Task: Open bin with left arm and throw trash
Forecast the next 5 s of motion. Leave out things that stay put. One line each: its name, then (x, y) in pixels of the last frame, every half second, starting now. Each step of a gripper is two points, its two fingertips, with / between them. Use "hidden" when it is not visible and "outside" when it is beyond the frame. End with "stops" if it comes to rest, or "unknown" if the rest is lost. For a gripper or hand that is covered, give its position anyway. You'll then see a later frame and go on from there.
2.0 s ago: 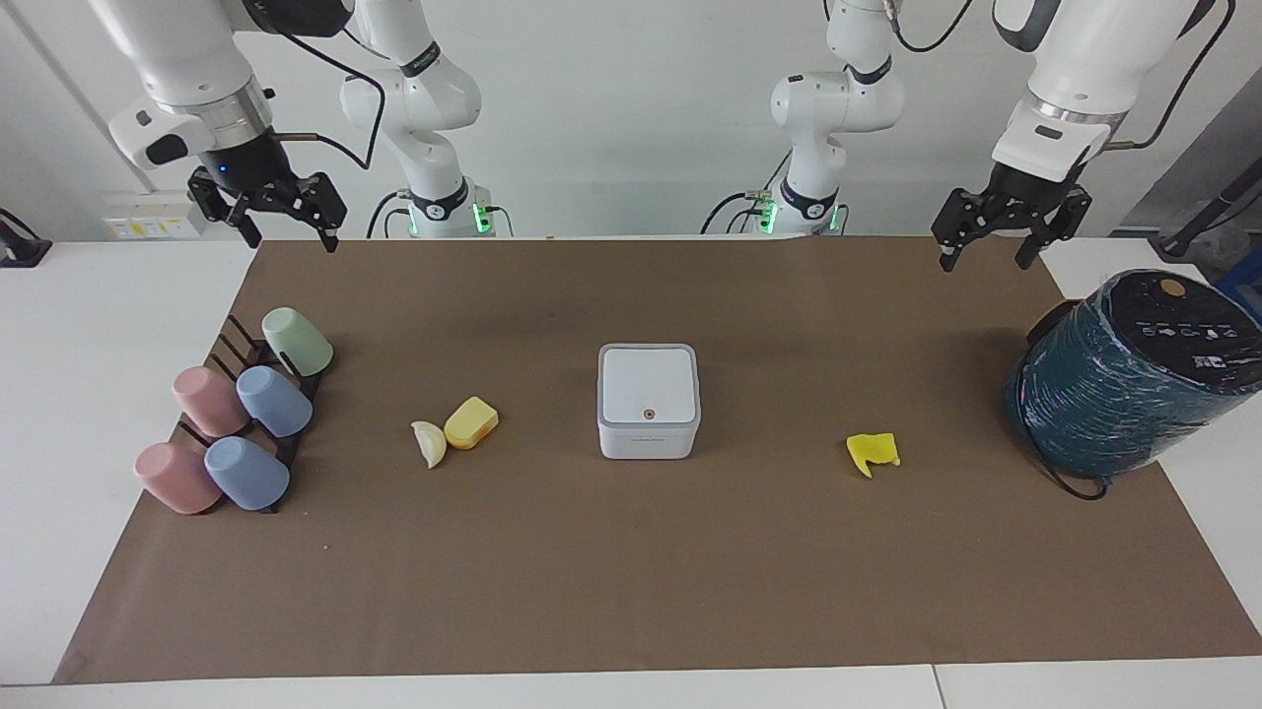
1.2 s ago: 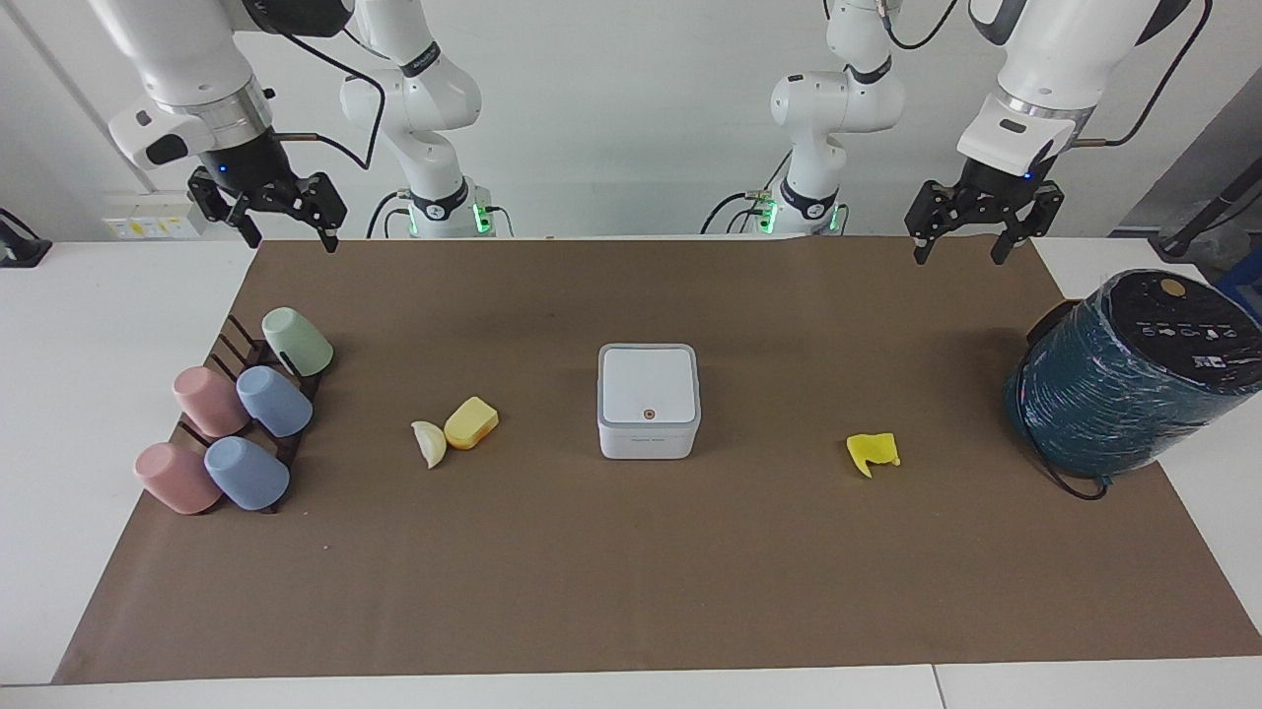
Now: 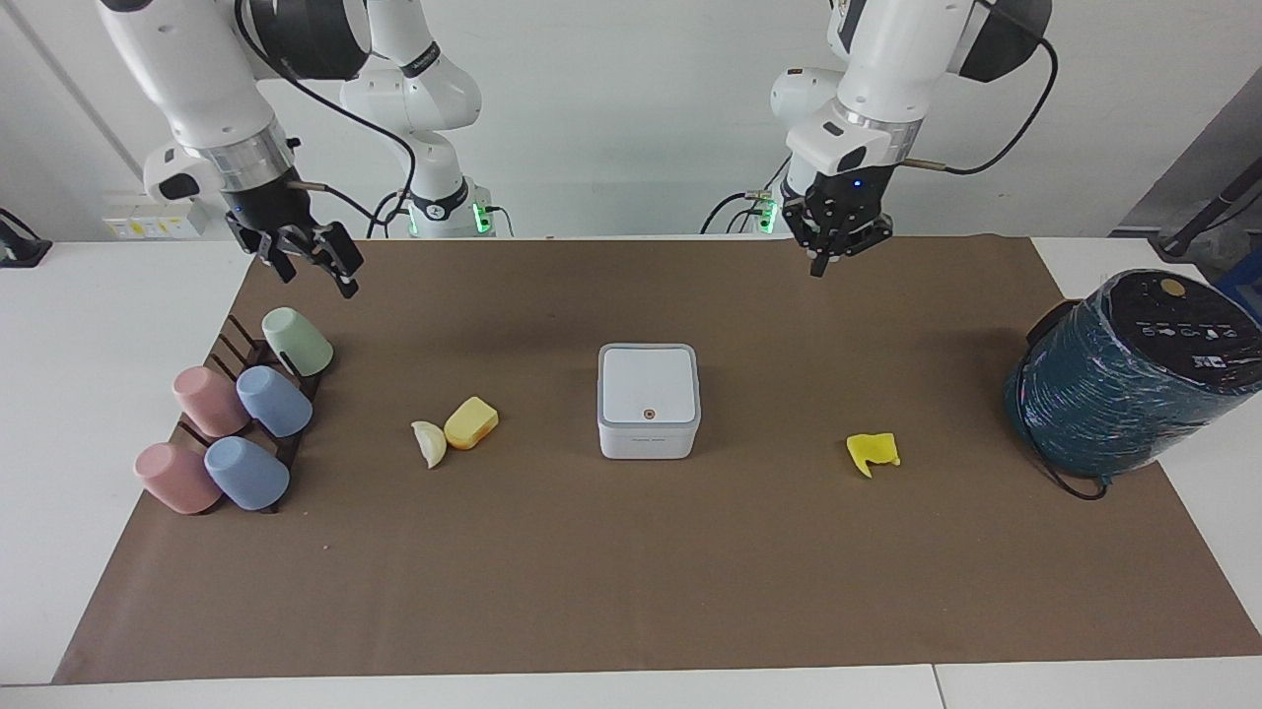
white bin lid: (647, 384) (647, 384) (647, 384) (647, 384) (647, 384) (648, 358) (649, 339) stops
yellow-orange sponge chunk: (471, 421) (471, 421) (471, 421) (471, 421) (467, 425) (466, 409) (521, 383) (613, 378) (648, 385) (634, 379) (649, 401)
robot's left gripper: (814, 274)/(815, 274) (694, 364)/(694, 364) (670, 401)/(670, 401) (648, 416)/(648, 416) (649, 414)/(649, 414) (688, 353)/(689, 353) (779, 338)/(807, 340) (853, 389)/(916, 390) (858, 412)/(920, 413) (859, 441)/(916, 442) (862, 451)/(912, 451)
robot's right gripper: (293, 281)/(351, 295) (403, 385)/(452, 406) (434, 416)/(477, 441) (447, 411)/(489, 435) (461, 422)/(476, 431) (458, 414)/(462, 416) (516, 375)/(521, 377) (625, 378)/(629, 380) (648, 385)/(664, 394) (633, 372)/(676, 395) (641, 365)/(686, 386)

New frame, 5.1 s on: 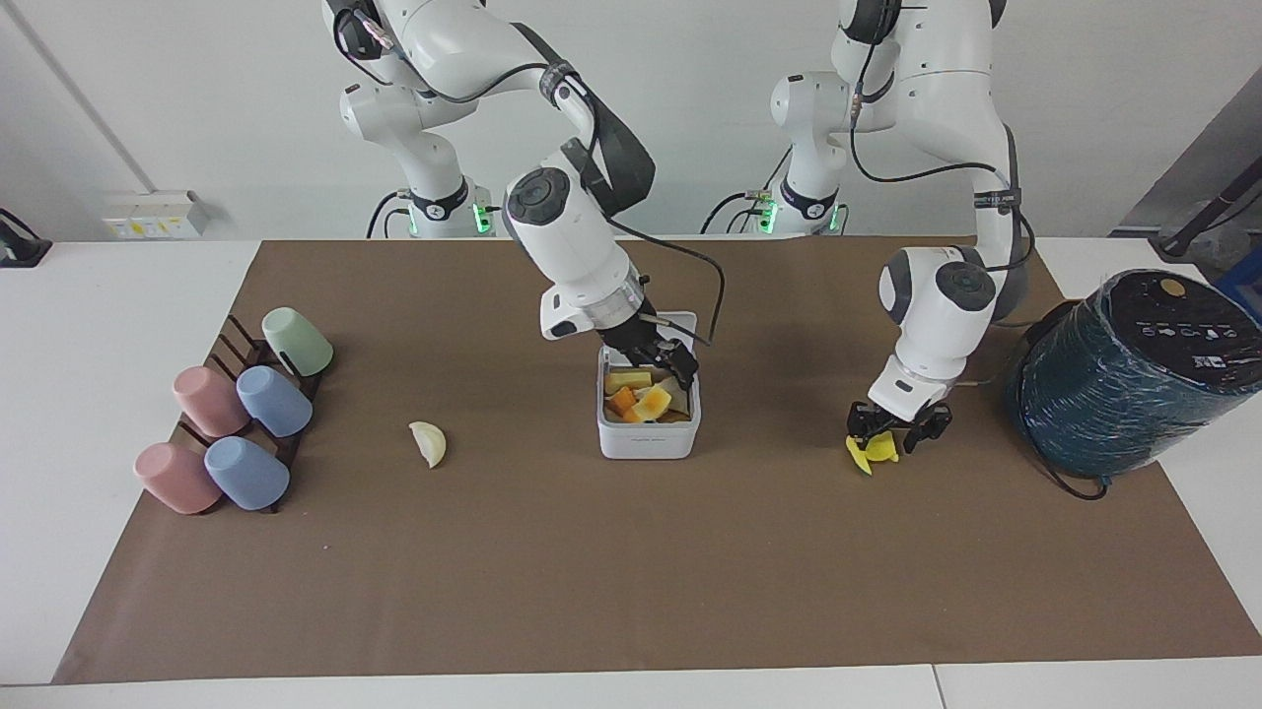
cream wedge-shaped scrap: (428, 443) (428, 443) (428, 443) (428, 443) (425, 440) (435, 423) (527, 395) (612, 387) (633, 384) stops
bright yellow scrap: (872, 451) (859, 436) (809, 413) (727, 400) (658, 397) (666, 400) (666, 400) (666, 399) (665, 396) (645, 394) (641, 387)
robot's left gripper: (863, 451)/(909, 451) (874, 436)/(876, 436) (820, 412)/(822, 413) (722, 398)/(725, 399) (647, 375)/(680, 389) (678, 360)/(735, 382) (817, 342)/(881, 353) (941, 288)/(1009, 286) (959, 268)/(1028, 265) (916, 264)/(987, 264) (925, 265)/(996, 265)
robot's right gripper: (640, 365)/(686, 386) (493, 397)/(552, 407) (386, 442)/(444, 425) (398, 443)/(449, 421) (421, 442)/(436, 435) (421, 409)/(427, 408) (535, 388)/(540, 388) (652, 373)/(656, 374) (648, 375)/(651, 376) (632, 373)/(662, 381) (621, 369)/(668, 375)

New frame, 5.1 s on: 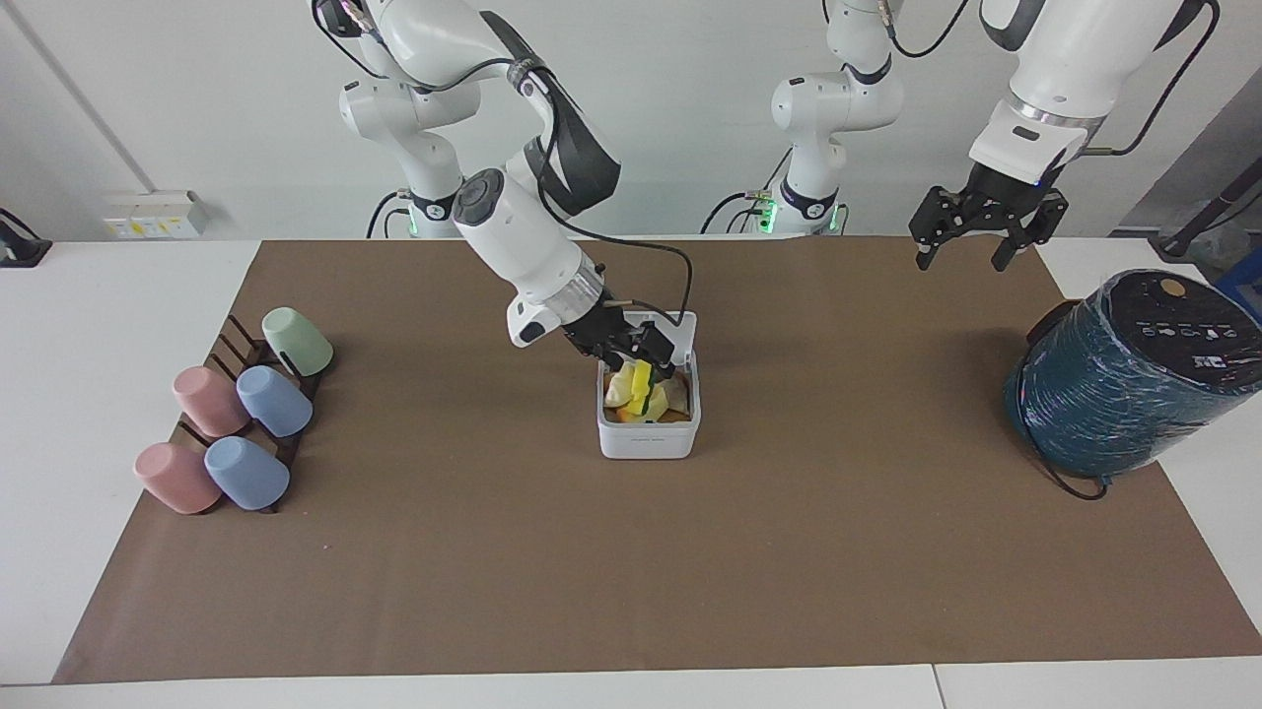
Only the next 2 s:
robot's right gripper: (621, 369)/(669, 375) (548, 370)/(611, 375) (340, 354)/(413, 363) (265, 274)/(331, 289) (254, 249)/(322, 259)

